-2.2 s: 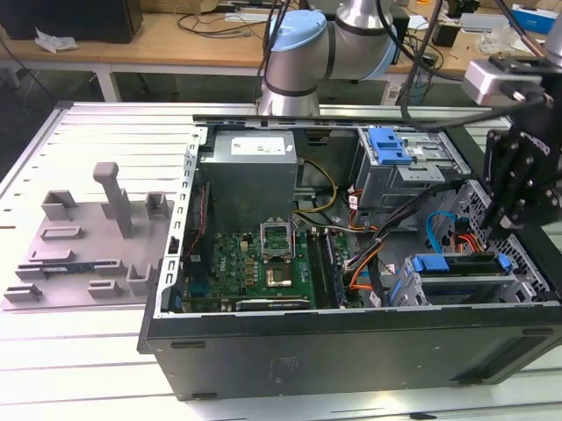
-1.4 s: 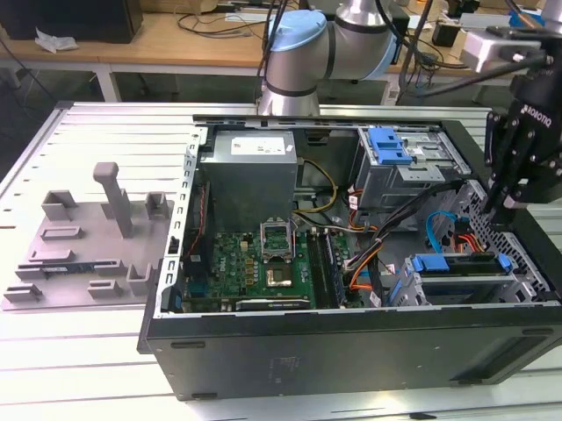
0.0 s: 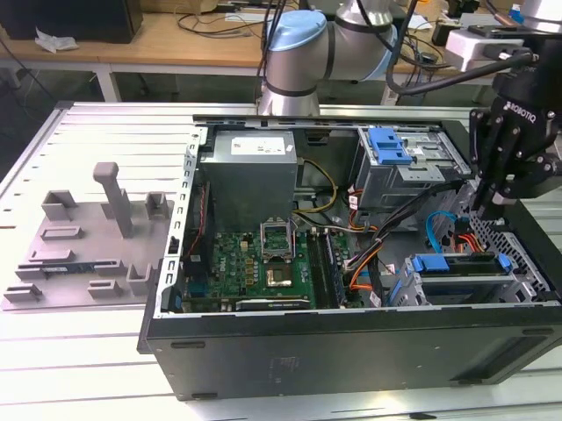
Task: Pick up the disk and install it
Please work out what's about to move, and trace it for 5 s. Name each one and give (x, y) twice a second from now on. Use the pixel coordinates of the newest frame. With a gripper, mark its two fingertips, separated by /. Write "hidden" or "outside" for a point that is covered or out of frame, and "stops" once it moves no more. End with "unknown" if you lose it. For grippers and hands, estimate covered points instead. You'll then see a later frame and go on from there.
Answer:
gripper: (481, 209)/(488, 217) (469, 211)/(476, 219) (460, 218)/(466, 226) (461, 218)/(467, 226) (461, 218)/(467, 226) (460, 219)/(467, 227) (462, 222)/(465, 225) (462, 222)/(465, 226) (464, 225)/(467, 229) (466, 230)/(469, 234) (468, 236)/(471, 240)

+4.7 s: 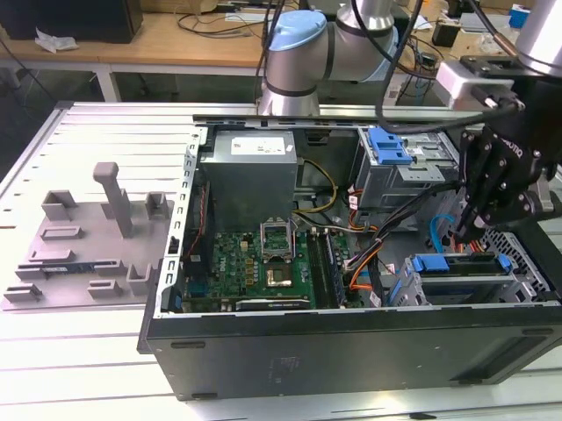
gripper: (467, 232)/(469, 236) (468, 238)/(471, 242) (467, 238)/(469, 243) (468, 239)/(470, 243) (469, 240)/(471, 245) (469, 241)/(471, 246) (469, 243)/(471, 248) (469, 244)/(471, 249) (469, 246)/(471, 250) (468, 248)/(470, 253) (468, 250)/(470, 255)

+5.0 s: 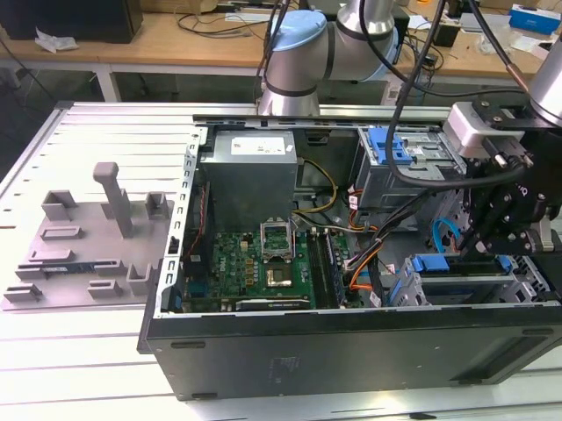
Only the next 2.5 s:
gripper: (468, 250)/(470, 255) (465, 255)/(467, 259) (469, 246)/(474, 256) (484, 227)/(489, 237) stops

